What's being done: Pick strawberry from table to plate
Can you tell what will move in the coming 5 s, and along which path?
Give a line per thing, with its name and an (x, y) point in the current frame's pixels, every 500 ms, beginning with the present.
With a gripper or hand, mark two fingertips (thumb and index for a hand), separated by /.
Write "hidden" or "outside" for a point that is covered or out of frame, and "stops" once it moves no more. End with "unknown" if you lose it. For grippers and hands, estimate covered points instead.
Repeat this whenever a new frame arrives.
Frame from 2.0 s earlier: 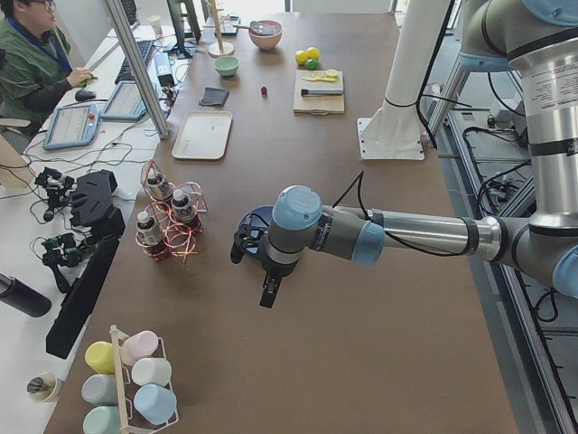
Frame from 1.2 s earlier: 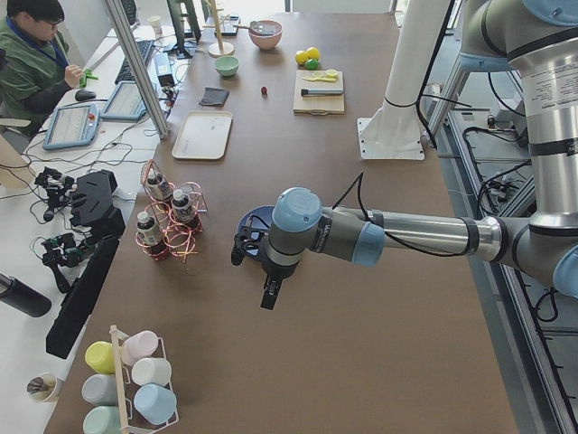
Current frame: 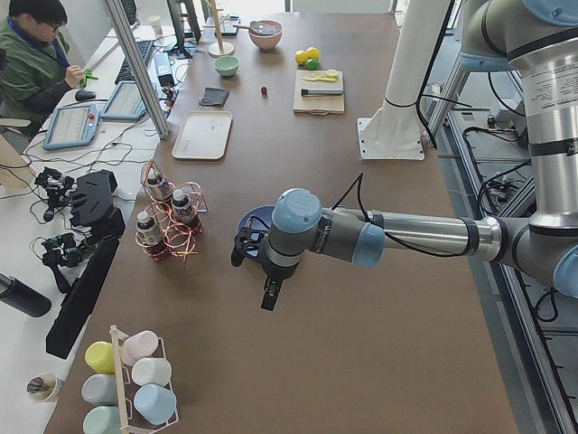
blue plate: (268, 232) (268, 232) (268, 232) (268, 232) (268, 232) (268, 232) (268, 232) (268, 232) (268, 232) (268, 231) (267, 220)
human hand on the left: (79, 70)/(84, 73) (76, 74)/(80, 77) (72, 79)/(75, 81) (68, 75)/(71, 79) (64, 72)/(67, 77) (57, 68)/(62, 75) (49, 65)/(55, 72) stops
human hand on the right: outside outside outside outside (69, 73)/(68, 86) (65, 75)/(65, 88) (59, 78)/(62, 92) stops
robot's left gripper: (266, 304)/(275, 273) (267, 305)/(275, 273) (267, 302)/(276, 271) (262, 298)/(272, 267) (245, 289)/(258, 260) (240, 279)/(254, 252) (246, 270)/(256, 244) (250, 272)/(257, 246) (257, 268)/(263, 243) (259, 268)/(265, 245) (263, 259)/(264, 255)
robot's right gripper: (291, 1)/outside (292, 0)/outside outside outside outside (286, 3)/outside (281, 11)/(281, 6) (278, 22)/(279, 17) (277, 30)/(278, 25) stops

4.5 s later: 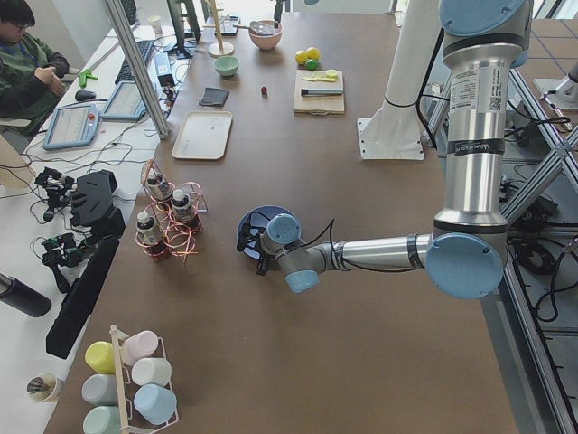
blue plate: (268, 232) (267, 221) (266, 209) (261, 177) (268, 146) (279, 129) (289, 128) (295, 128) stops
robot's left gripper: (259, 268)/(265, 245) (262, 259)/(264, 255) (263, 243)/(263, 241) (253, 207)/(253, 205) (266, 169)/(266, 167) (281, 143)/(281, 141) (293, 142)/(293, 141) (295, 146)/(295, 145) (294, 147)/(294, 145) (293, 154)/(292, 137) (292, 155)/(291, 136)
robot's right gripper: (276, 31)/(278, 26) (276, 32)/(278, 26) (276, 32)/(278, 27) (274, 38)/(275, 32) (269, 48)/(270, 42) (263, 60)/(266, 53) (259, 68)/(263, 60) (262, 73)/(265, 65) (264, 78)/(267, 70) (262, 85)/(264, 76) (260, 91)/(262, 82)

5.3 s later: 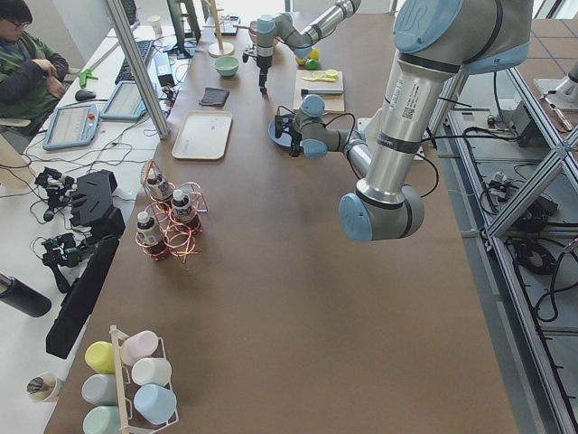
red strawberry: (264, 90) (261, 89) (258, 88) (257, 88) (269, 94) (279, 102) (285, 113) (291, 125) (294, 130) stops
robot's left gripper: (291, 155)/(290, 136) (290, 155)/(289, 136) (287, 154)/(287, 135) (272, 154)/(273, 134) (249, 169)/(259, 151) (235, 184)/(245, 166) (234, 212)/(244, 192) (235, 219)/(246, 198) (235, 219)/(245, 197) (228, 235)/(241, 212) (220, 282)/(236, 256)
robot's right gripper: (261, 94)/(264, 84) (262, 95)/(264, 86) (261, 94)/(261, 90) (255, 91)/(256, 88) (266, 102)/(267, 99) (282, 120)/(282, 117) (292, 130)/(292, 126) (293, 133)/(293, 129) (293, 135)/(293, 127) (285, 115)/(286, 105) (272, 70)/(271, 60)

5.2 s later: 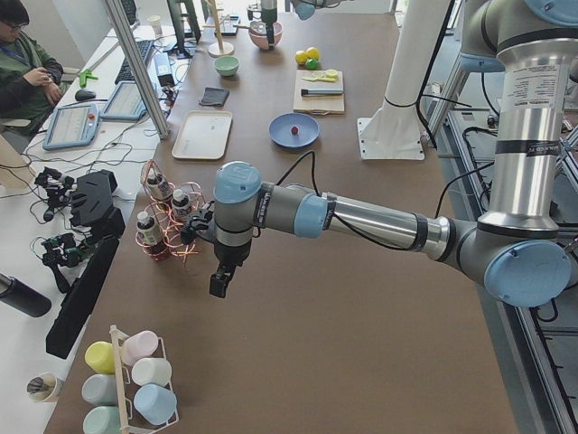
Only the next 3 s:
human hand on the left: (43, 69)/(50, 77) (46, 71)/(54, 78) (47, 71)/(55, 77) (44, 69)/(51, 73) (42, 67)/(50, 71) (48, 68)/(57, 74) (58, 71)/(68, 80)
human hand on the right: (51, 86)/(54, 103) (53, 84)/(55, 100) (55, 80)/(56, 96) (53, 74)/(56, 92) (51, 70)/(57, 89) (53, 69)/(60, 86) (56, 69)/(64, 83)
robot's left gripper: (222, 294)/(238, 266) (232, 312)/(246, 281) (234, 317)/(247, 286) (235, 318)/(248, 287) (239, 312)/(252, 281) stops
robot's right gripper: (271, 53)/(269, 44) (277, 17)/(276, 10) (281, 4)/outside stops

